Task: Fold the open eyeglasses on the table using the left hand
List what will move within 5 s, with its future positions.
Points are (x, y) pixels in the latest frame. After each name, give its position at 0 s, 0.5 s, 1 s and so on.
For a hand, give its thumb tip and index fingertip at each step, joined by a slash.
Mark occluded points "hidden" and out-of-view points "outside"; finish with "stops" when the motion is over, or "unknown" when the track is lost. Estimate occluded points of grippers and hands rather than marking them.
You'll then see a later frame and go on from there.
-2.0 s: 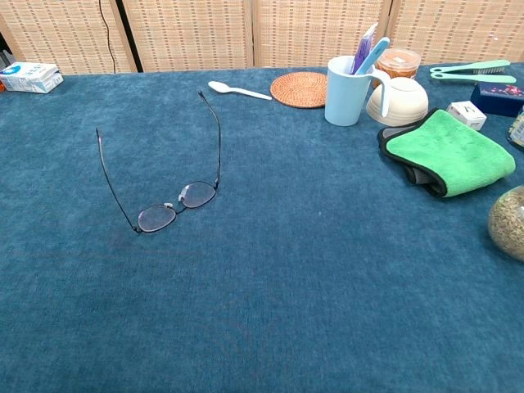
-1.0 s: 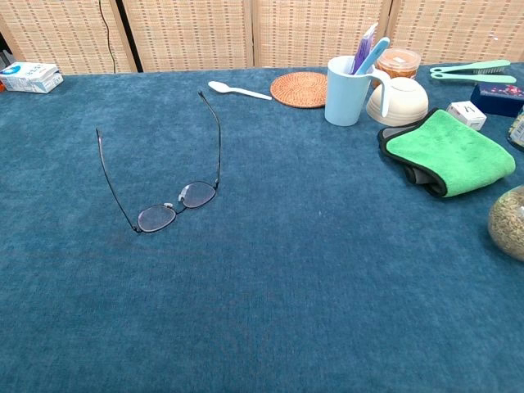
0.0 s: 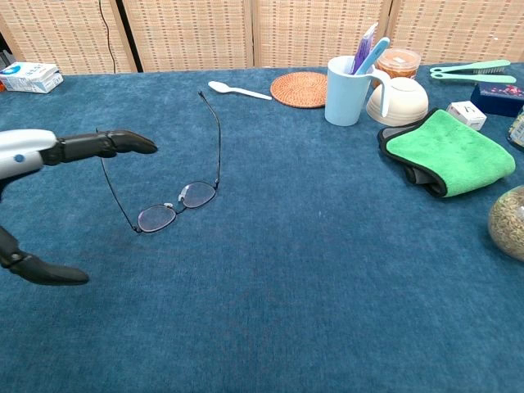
thin black-framed eyeglasses: (168, 187) (168, 187) (158, 179) (149, 180) (149, 180) (149, 180) (153, 178) (163, 172) (180, 169) stops
five-fingered robot hand: (87, 278)/(156, 149) (124, 279)/(178, 168) (122, 241)/(156, 151) (104, 217)/(132, 134) (67, 214)/(109, 128) (62, 212)/(112, 130) (93, 205)/(140, 128) (121, 199)/(165, 126) (158, 203)/(200, 129) (176, 208)/(226, 135) (180, 210)/(234, 142)

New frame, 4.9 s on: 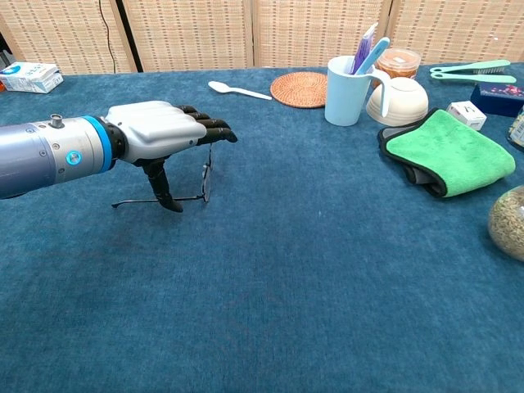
thin black-framed eyeglasses: (183, 171) (183, 170) (174, 170) (175, 176) (175, 181) (175, 182) (175, 182) (175, 182) (179, 186) (196, 194) (223, 207)
five-fingered robot hand: (181, 210)/(236, 140) (178, 210)/(226, 148) (169, 210)/(199, 174) (173, 210)/(198, 181) (174, 207)/(215, 160) (144, 194)/(199, 123) (107, 199)/(159, 131) (94, 216)/(150, 151) (99, 232)/(162, 166) (108, 256)/(183, 186) (109, 249)/(191, 176)

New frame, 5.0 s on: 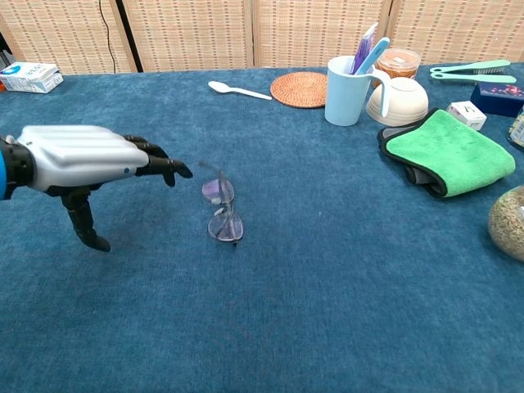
thin black-framed eyeglasses: (223, 207) (224, 208) (224, 208) (227, 207) (238, 209) (244, 210) (243, 210) (239, 210) (234, 210) stops
five-fingered robot hand: (109, 249)/(191, 176) (115, 239)/(197, 162) (170, 259)/(234, 171) (222, 258)/(265, 175) (241, 240)/(278, 168) (255, 229)/(288, 166) (267, 216)/(295, 168) (269, 210)/(295, 171) (261, 183)/(290, 152) (193, 177)/(233, 115) (69, 151)/(103, 61)

